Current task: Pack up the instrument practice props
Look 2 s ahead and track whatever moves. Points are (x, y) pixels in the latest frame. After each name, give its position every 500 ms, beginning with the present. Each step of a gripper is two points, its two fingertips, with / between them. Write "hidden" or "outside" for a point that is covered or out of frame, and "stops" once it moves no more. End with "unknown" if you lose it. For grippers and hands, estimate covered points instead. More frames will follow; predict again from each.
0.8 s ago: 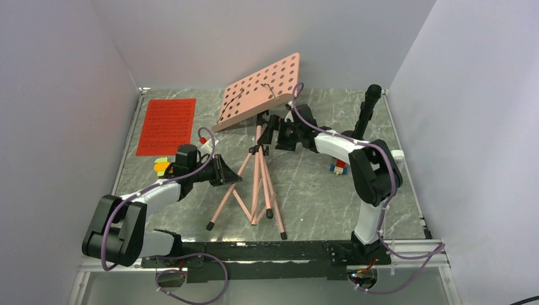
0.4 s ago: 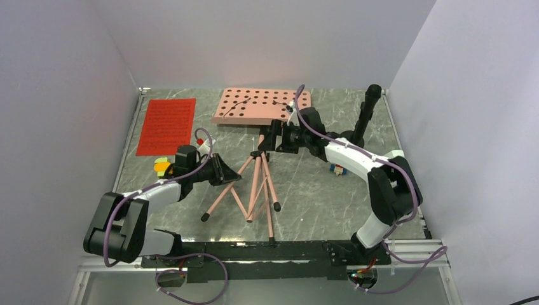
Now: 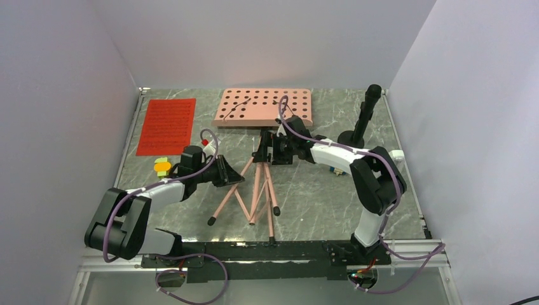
robot's left gripper: (243, 180)/(244, 179) (252, 183)/(253, 183) (255, 181)/(263, 183) (239, 158)/(253, 170) (213, 139)/(231, 149)
robot's right gripper: (253, 161)/(271, 163) (250, 168)/(269, 171) (256, 168)/(263, 170) (248, 165)/(268, 163) (267, 134)/(288, 121)

